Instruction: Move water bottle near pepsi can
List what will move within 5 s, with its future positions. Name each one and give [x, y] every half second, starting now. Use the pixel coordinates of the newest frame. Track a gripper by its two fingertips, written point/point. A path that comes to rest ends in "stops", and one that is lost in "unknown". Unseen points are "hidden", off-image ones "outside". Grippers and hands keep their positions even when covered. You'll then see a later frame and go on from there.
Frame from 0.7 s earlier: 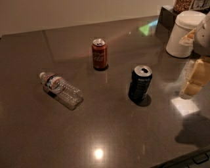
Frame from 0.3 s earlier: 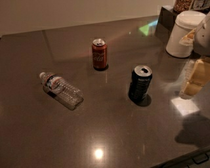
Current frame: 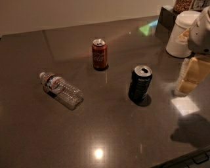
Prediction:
clear plastic water bottle: [62, 89] [62, 89] [62, 89] [62, 89] [62, 89] [62, 89] [62, 89] [62, 89] [62, 88] [64, 87] [68, 84]
robot gripper: [179, 94]/[176, 40] [149, 94]/[155, 42] [119, 95]/[132, 44] [93, 97]/[111, 49] [75, 100]/[97, 55] [65, 102]/[91, 61] [55, 103]/[84, 67] [49, 104]/[78, 68] [53, 100]/[73, 74] [60, 96]/[71, 80] [66, 92]/[74, 78]

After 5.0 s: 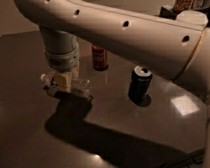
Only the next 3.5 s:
clear plastic water bottle: [68, 84] [78, 80] [87, 78] [93, 79] [98, 82] [100, 85] [101, 86] [100, 87]
robot gripper: [66, 92]/[74, 78] [77, 88]/[84, 74] [86, 86]/[92, 73] [93, 88]/[98, 74] [99, 90]/[103, 76] [101, 92]/[106, 79] [100, 98]/[108, 75] [99, 102]/[110, 72]

